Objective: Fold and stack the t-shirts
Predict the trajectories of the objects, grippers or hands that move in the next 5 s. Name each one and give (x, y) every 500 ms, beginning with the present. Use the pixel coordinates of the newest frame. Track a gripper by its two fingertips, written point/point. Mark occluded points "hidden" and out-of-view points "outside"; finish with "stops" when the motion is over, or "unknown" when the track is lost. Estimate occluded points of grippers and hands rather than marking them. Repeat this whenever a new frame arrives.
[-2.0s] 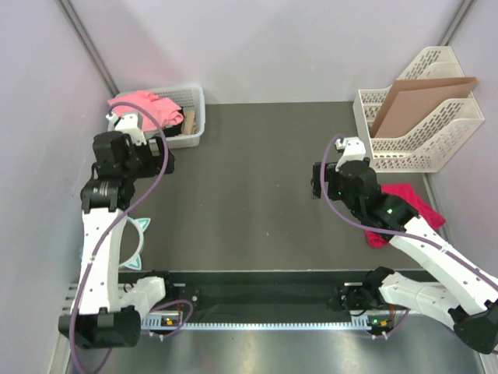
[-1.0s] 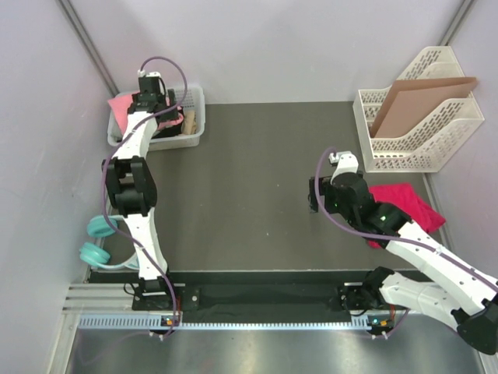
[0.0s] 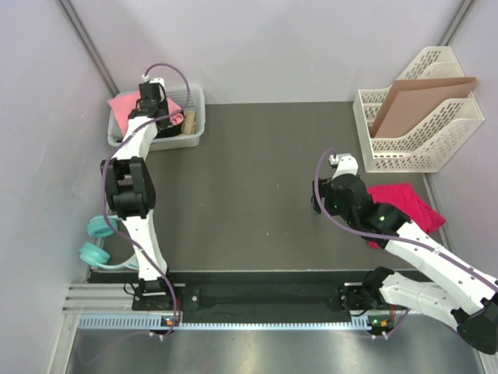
pink t-shirt: (146, 111) (195, 120) (241, 202) (247, 221) (241, 217) (241, 217) (241, 218) (239, 206) (235, 185) (254, 206) (259, 176)
robot's left gripper: (163, 122)/(163, 122) (183, 73)/(183, 73) (225, 139)/(225, 139) (184, 169)/(184, 169) (183, 164)/(183, 164) (182, 167)/(182, 167) (181, 171)/(181, 171) (179, 161)/(179, 161) (158, 148)/(158, 148) (172, 178)/(172, 178) (183, 115)/(183, 115)
robot's right gripper: (313, 198)/(336, 195) (315, 198)/(344, 194) (322, 195)/(352, 192) (298, 223)/(324, 213) (276, 258)/(295, 243) (273, 259)/(287, 250) (275, 256)/(284, 251) (282, 231)/(282, 231) (327, 188)/(327, 188) (341, 192)/(341, 192) (350, 145)/(350, 145)

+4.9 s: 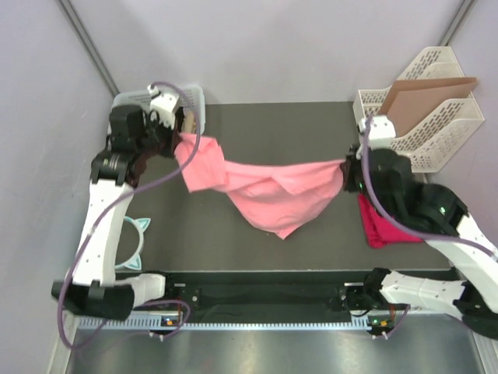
pink t-shirt: (262, 185) (249, 148) (254, 190) (257, 213) (257, 213) (256, 213) (255, 213) (255, 213) (256, 212) (273, 210) (276, 210)
robot's left gripper: (180, 138)/(180, 138) (183, 124)/(183, 124) (186, 211)/(186, 211) (180, 208)/(181, 209) (179, 208)/(180, 209) (177, 208)/(178, 208) (179, 203)/(180, 204) (178, 202)/(179, 203) (182, 183)/(183, 184) (213, 185)/(215, 188) (216, 191)/(218, 193)
robot's right gripper: (344, 163)/(344, 163) (340, 154)/(341, 154) (284, 282)/(304, 269) (256, 156)/(275, 151) (258, 142)/(273, 137) (268, 160)/(280, 156) (272, 170)/(286, 166) (262, 175)/(275, 171) (275, 174)/(288, 173) (312, 190)/(326, 191) (296, 132)/(313, 133)

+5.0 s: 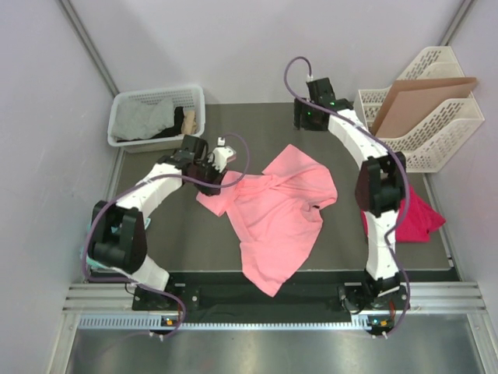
pink t-shirt: (276, 210) (276, 210) (276, 210) (274, 210) (264, 210) (258, 211) (258, 211) (261, 209) (263, 207) stops
robot's left gripper: (218, 190)/(220, 193) (233, 186)/(236, 188) (234, 187)/(236, 188) (211, 183)/(211, 183) (143, 193)/(155, 201) (151, 182)/(167, 191) (160, 209)/(173, 216) (172, 213)/(172, 213) (169, 163)/(169, 163) (174, 219)/(186, 227) (184, 212)/(193, 218)
robot's right gripper: (295, 129)/(311, 130) (290, 148)/(304, 148) (292, 149)/(292, 149) (292, 150)/(292, 150) (295, 152)/(295, 152) (296, 153)/(296, 153) (297, 153)/(297, 153) (297, 145)/(297, 145) (308, 114)/(308, 114) (320, 120)/(320, 120) (319, 123)/(320, 123)

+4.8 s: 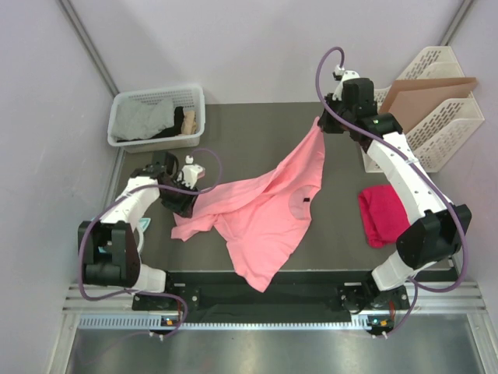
pink t-shirt: (265, 207) (265, 208) (262, 201) (270, 181) (287, 183) (271, 211) (252, 191) (251, 193) (251, 202) stops
robot's left gripper: (182, 210)/(192, 216) (188, 217)/(191, 219) (188, 186)/(188, 186) (157, 144)/(157, 144) (104, 158)/(104, 158) (164, 169)/(164, 169) (167, 141)/(167, 141) (168, 150)/(168, 150) (171, 179)/(171, 179) (168, 176)/(177, 187) (163, 181)/(178, 194)
robot's right gripper: (319, 123)/(320, 123) (319, 127)/(319, 127) (319, 124)/(319, 124) (353, 97)/(353, 97) (468, 118)/(469, 118) (358, 91)/(359, 91) (340, 104)/(341, 104) (340, 130)/(340, 130) (346, 162)/(346, 162) (344, 161)/(344, 161) (342, 161)/(342, 161)

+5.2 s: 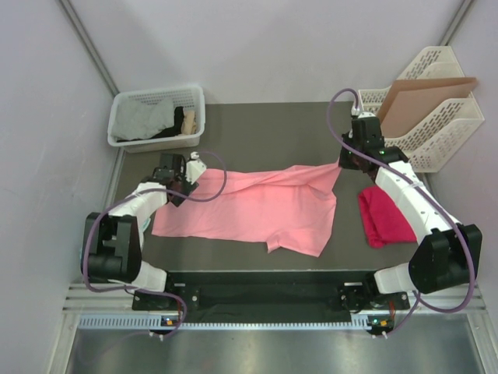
pink t-shirt: (251, 206) (251, 206) (251, 206) (251, 205) (251, 200) (248, 191) (249, 203) stops
robot's left gripper: (168, 188)/(178, 198) (173, 190)/(181, 197) (173, 192)/(173, 193) (172, 184)/(172, 184) (163, 169)/(163, 169) (157, 131)/(157, 131) (158, 181)/(158, 181) (158, 192)/(160, 193) (157, 164)/(171, 180) (175, 173)/(188, 188) (176, 172)/(189, 186)
robot's right gripper: (342, 161)/(342, 161) (343, 160)/(343, 160) (343, 160)/(343, 160) (343, 153)/(343, 153) (343, 145)/(343, 145) (339, 134)/(339, 134) (334, 164)/(334, 164) (328, 197)/(340, 196) (324, 174)/(333, 175) (326, 176)/(334, 176) (327, 179)/(329, 179)

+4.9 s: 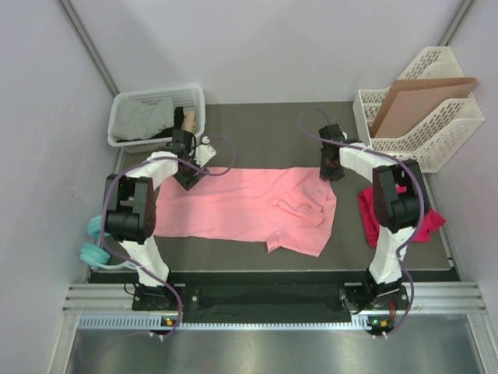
robot's left gripper: (177, 173)/(189, 186) (173, 174)/(185, 187) (171, 175)/(183, 187) (168, 173)/(182, 185) (169, 199)/(182, 211) (163, 214)/(177, 228) (162, 227)/(176, 241) (161, 221)/(173, 234) (161, 212)/(171, 223) (161, 210)/(171, 221) (164, 213)/(171, 220)
robot's right gripper: (326, 179)/(331, 180) (337, 174)/(338, 174) (334, 170)/(354, 173) (308, 198)/(327, 198) (320, 201)/(339, 203) (291, 220)/(310, 216) (291, 247)/(310, 241) (303, 253)/(317, 249) (306, 248)/(319, 246) (307, 245)/(312, 244) (312, 243)/(312, 243)

